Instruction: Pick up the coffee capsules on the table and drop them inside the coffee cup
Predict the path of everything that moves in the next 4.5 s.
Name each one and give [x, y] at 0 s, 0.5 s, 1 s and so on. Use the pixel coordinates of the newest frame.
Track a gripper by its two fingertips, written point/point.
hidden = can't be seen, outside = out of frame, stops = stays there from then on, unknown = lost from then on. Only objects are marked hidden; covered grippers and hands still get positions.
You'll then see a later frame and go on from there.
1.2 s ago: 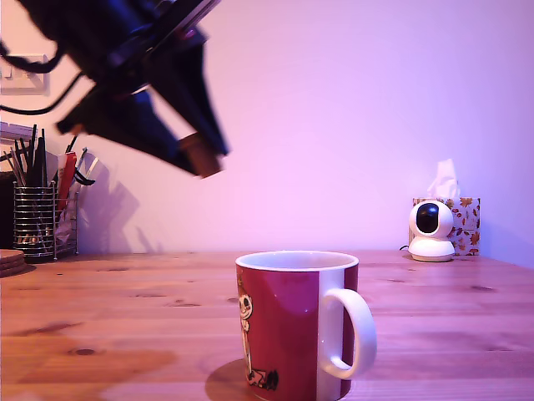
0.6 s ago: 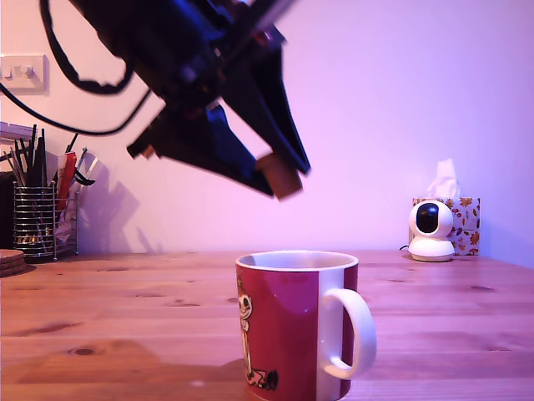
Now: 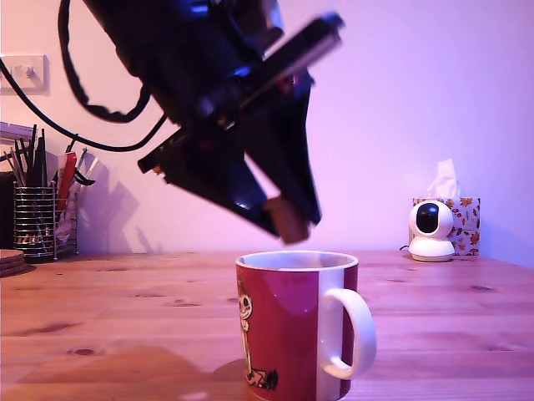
brown coffee capsule: [287, 220] [276, 221] hidden hidden hidden hidden hidden hidden hidden hidden
gripper: [287, 229]/[317, 218] [274, 230]/[304, 224] [277, 230]/[306, 225] [277, 234]/[332, 221] [280, 232]/[325, 222] [291, 197]/[292, 197] [210, 89]/[210, 89] [87, 110]/[88, 110] [1, 90]/[1, 90] outside

